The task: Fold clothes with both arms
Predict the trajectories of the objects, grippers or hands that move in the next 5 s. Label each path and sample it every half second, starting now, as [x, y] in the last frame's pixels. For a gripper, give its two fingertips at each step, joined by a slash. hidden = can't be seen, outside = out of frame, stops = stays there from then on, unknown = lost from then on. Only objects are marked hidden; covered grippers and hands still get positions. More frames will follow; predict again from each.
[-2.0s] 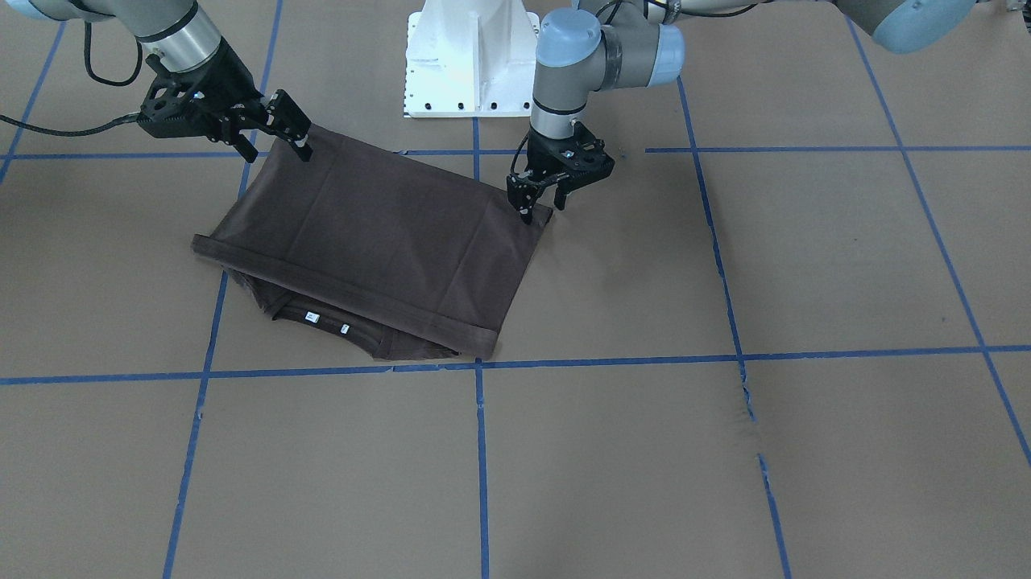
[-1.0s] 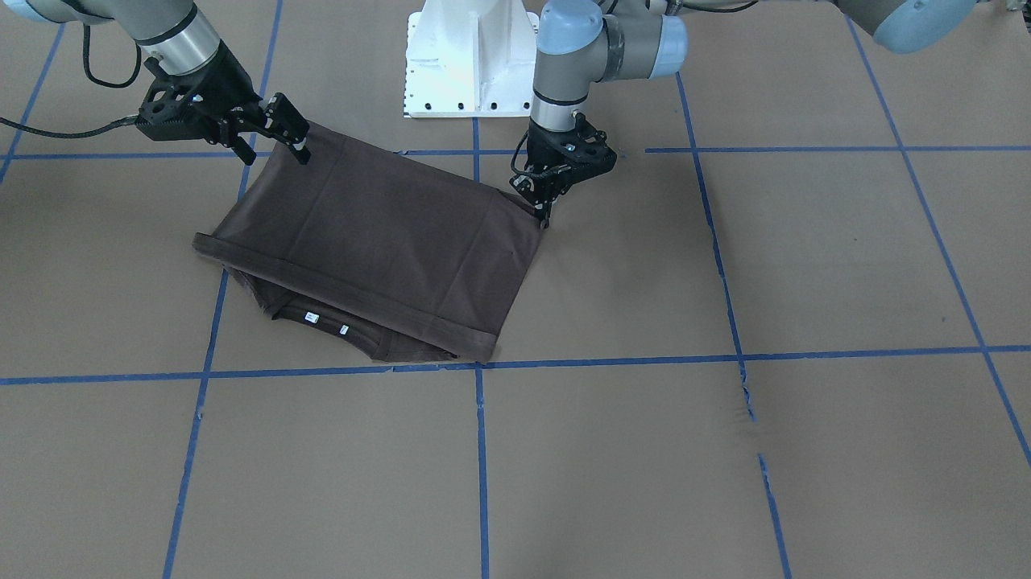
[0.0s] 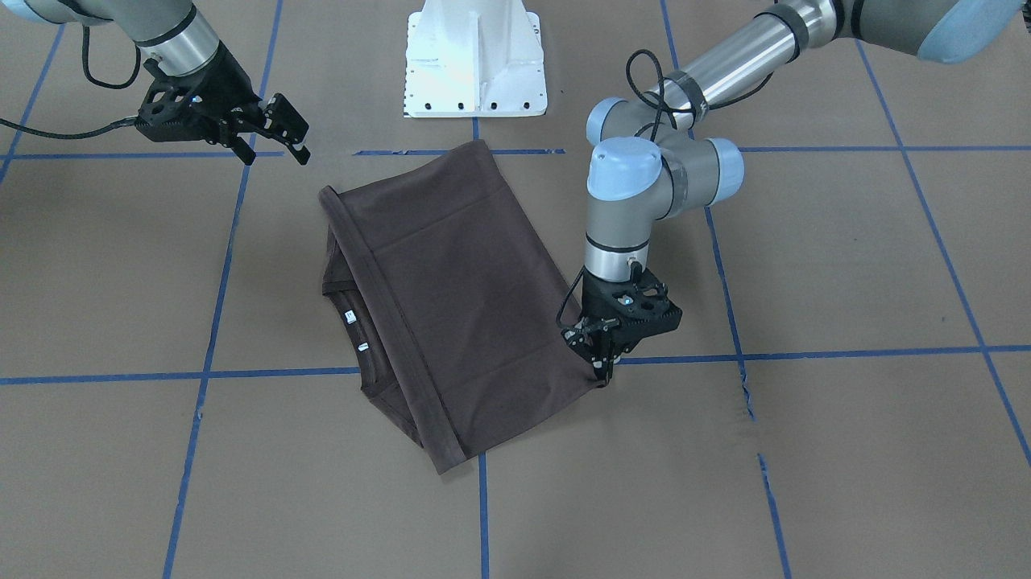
dark brown T-shirt: [453, 302] [469, 339] [471, 347] [471, 353] stops
robot's left gripper: [603, 373]/[602, 374] [591, 458]/[589, 459] [571, 483]/[563, 484] [578, 469]/[524, 471] [610, 393]/[546, 391] [635, 326]/[572, 321] [644, 299]/[581, 293] stops
robot's right gripper: [306, 162]/[255, 163] [309, 169]/[259, 170] [310, 170]/[260, 171] [322, 190]/[272, 189] [338, 220]/[285, 221] [389, 224]/[332, 223] [418, 216]/[362, 214] [413, 217]/[359, 214] [404, 217]/[352, 213] [398, 218]/[345, 214] [379, 226]/[325, 222]

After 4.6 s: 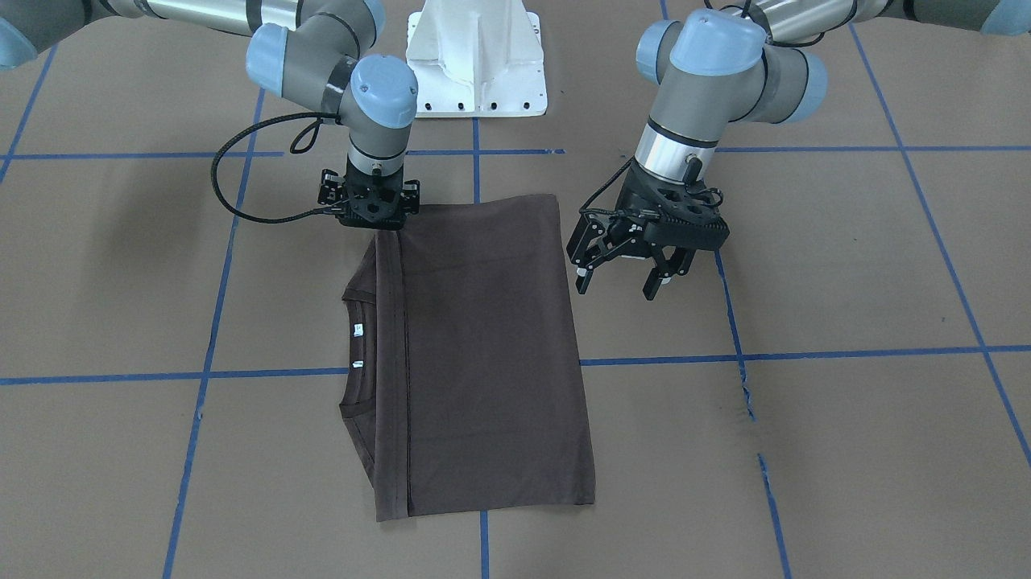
robot's left gripper: [644, 298]/[582, 292] [643, 299]/[581, 293] [634, 294]/[573, 287] [632, 292]/[570, 284] [629, 292]/[568, 284] [622, 285]/[559, 273] [619, 277]/[556, 264] stops
robot's right gripper: [394, 220]/[341, 216] [373, 228]/[318, 223] [327, 231]/[271, 228] [341, 248]/[279, 248] [382, 303]/[320, 307] [397, 323]/[336, 329] [396, 315]/[338, 320] [388, 313]/[330, 316] [382, 315]/[324, 318] [366, 324]/[306, 325] [321, 345]/[257, 346]

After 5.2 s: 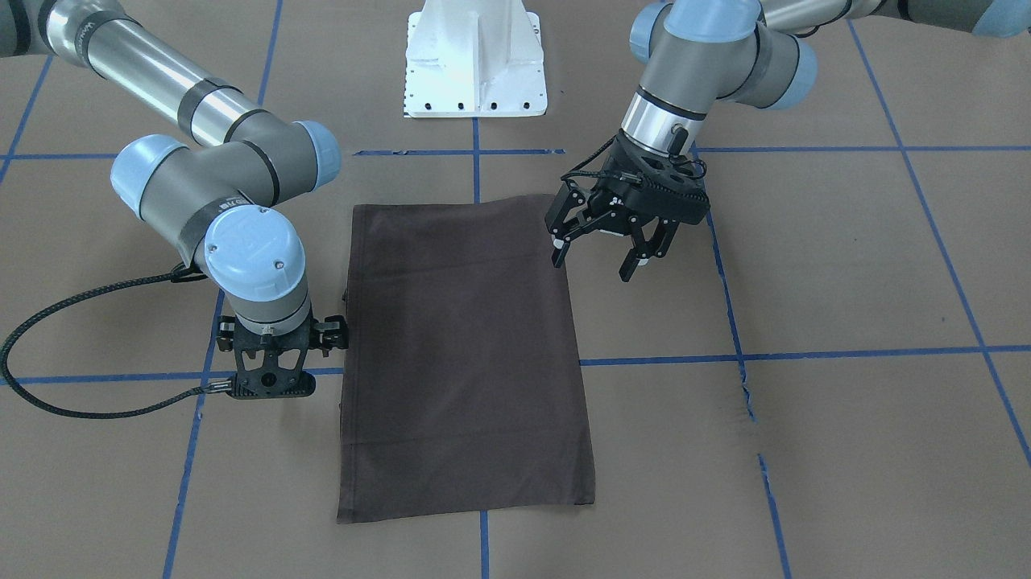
robot's left gripper: [619, 279]/[557, 266] [604, 267]/[544, 255] [578, 231]/[530, 234] [576, 214]/[533, 228] [564, 194]/[524, 209] [562, 196]/[526, 209] [558, 201]/[531, 211] [545, 208]/[544, 208] [541, 199]/[539, 200] stops
robot's right gripper: [324, 351]/[258, 353] [353, 323]/[284, 328] [358, 230]/[293, 234] [365, 205]/[303, 207] [365, 205]/[304, 207] [366, 205]/[305, 207] [367, 205]/[305, 207] [366, 205]/[304, 208] [383, 205]/[326, 198] [407, 209]/[364, 188] [397, 224]/[358, 200]

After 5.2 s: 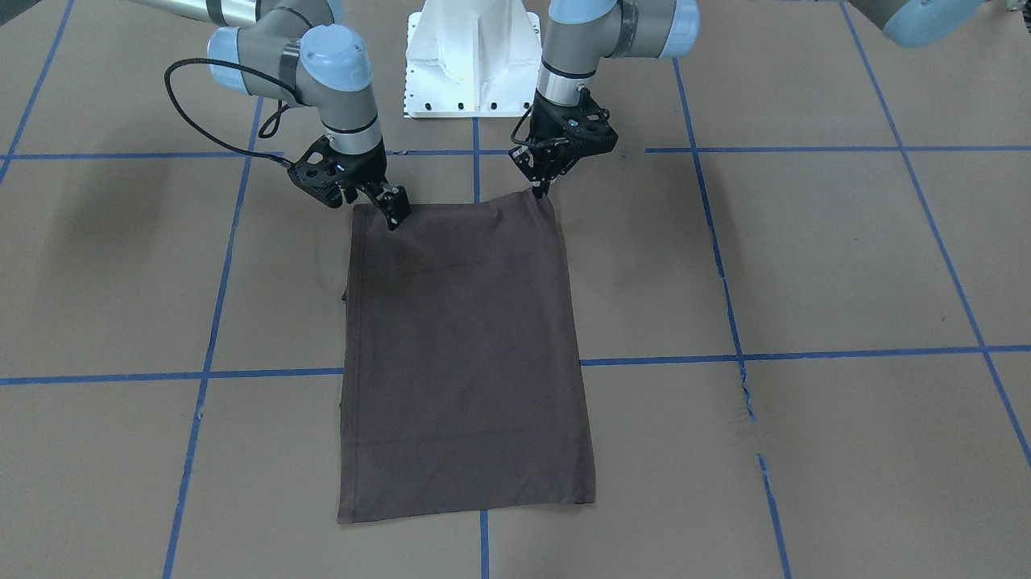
dark brown T-shirt: [462, 360] [462, 359] [463, 357] [470, 338] [477, 320] [484, 301] [489, 289] [494, 276] [496, 293] [497, 313] [498, 330]
robot's left gripper: [539, 198]/[537, 198] [539, 198]/[537, 198] [540, 198]/[538, 199] [540, 198]/[538, 199] [540, 193]/[538, 194] [546, 138]/[544, 138] [541, 105]/[539, 105] [550, 138]/[548, 138] [583, 273]/[581, 273] [619, 374]/[590, 382] [667, 391]/[610, 404]
robot's right gripper: [394, 228]/[355, 203] [392, 230]/[355, 206] [388, 230]/[363, 214] [382, 226]/[381, 226] [389, 225]/[387, 224] [393, 175]/[391, 174] [401, 151]/[400, 151] [401, 194]/[399, 193] [427, 315]/[425, 315] [431, 416]/[408, 404] [427, 429]/[374, 402]

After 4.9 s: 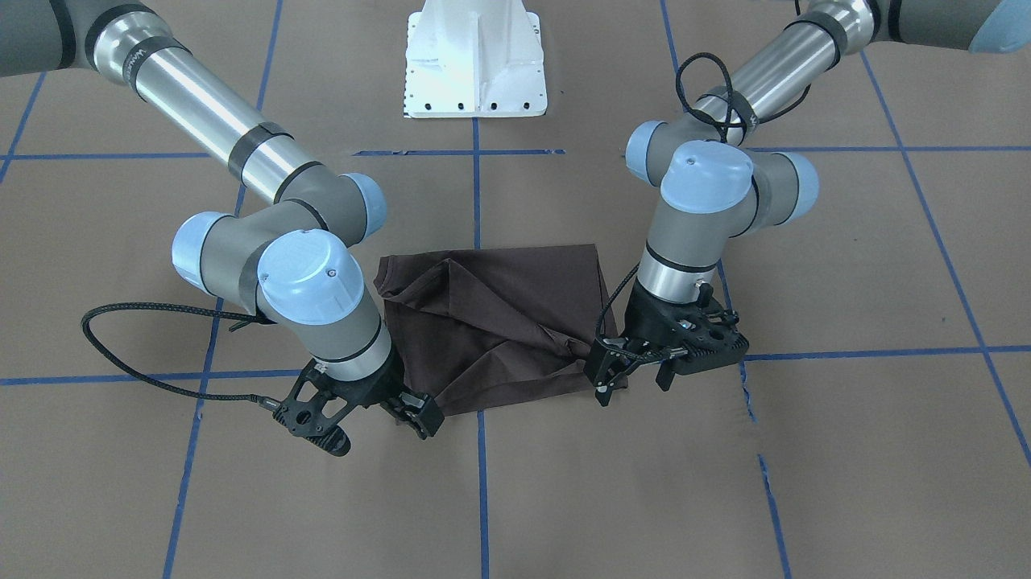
dark brown T-shirt: [498, 330] [498, 330] [498, 330] [498, 330] [498, 330] [498, 330] [501, 333] [515, 345] [528, 355] stops
robot's left gripper: [658, 388]/[602, 401] [708, 394]/[651, 405] [645, 368]/[594, 377] [624, 375]/[593, 381] [623, 382]/[596, 387] [607, 375]/[591, 378] [605, 380]/[603, 380] [643, 404]/[641, 404] [670, 411]/[646, 416] [701, 409]/[641, 419] [705, 400]/[645, 408]
robot's right gripper: [426, 431]/[376, 405] [436, 400]/[381, 377] [434, 397]/[378, 374] [428, 399]/[372, 376] [421, 400]/[366, 377] [418, 401]/[363, 378] [416, 401]/[361, 378] [409, 402]/[355, 378] [406, 395]/[351, 374] [442, 367]/[381, 360] [496, 323]/[436, 337]

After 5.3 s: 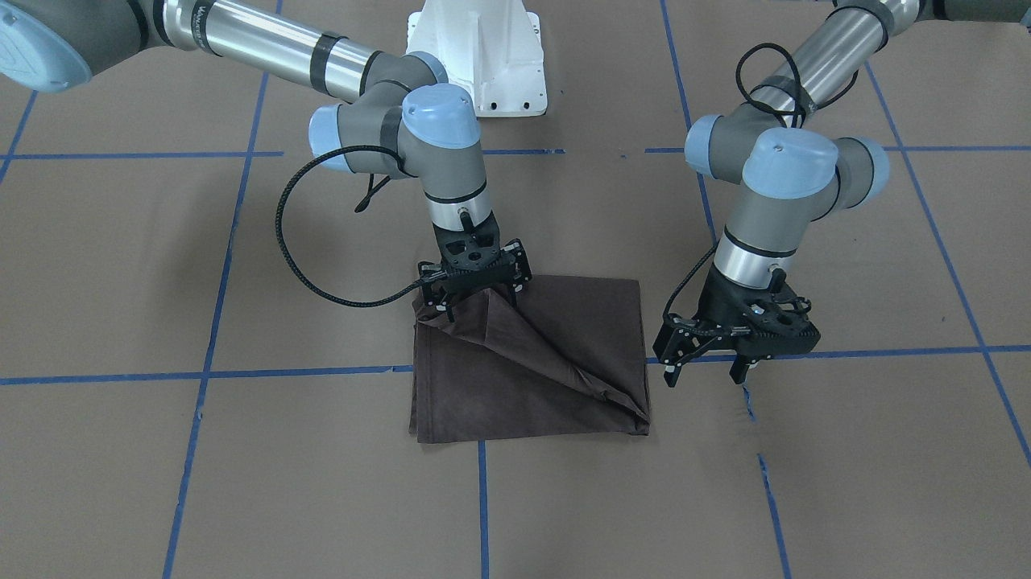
dark brown T-shirt: [528, 355] [528, 355] [528, 355] [528, 355] [528, 355] [521, 360] [512, 364] stops
robot's left gripper: [731, 382]/[669, 384] [746, 371]/[684, 372] [745, 371]/[684, 371] [745, 371]/[684, 372] [744, 371]/[683, 372] [742, 372]/[680, 372] [740, 372]/[678, 372] [747, 374]/[684, 374] [864, 386]/[792, 375] outside/[952, 334] outside/[985, 327]
robot's right gripper: [512, 305]/[455, 320] [521, 290]/[475, 303] [516, 289]/[486, 298] [497, 298]/[497, 299] [479, 328]/[478, 328] [444, 367]/[444, 367] [417, 394]/[417, 394] [406, 409]/[369, 418] [223, 421]/[146, 441] outside outside

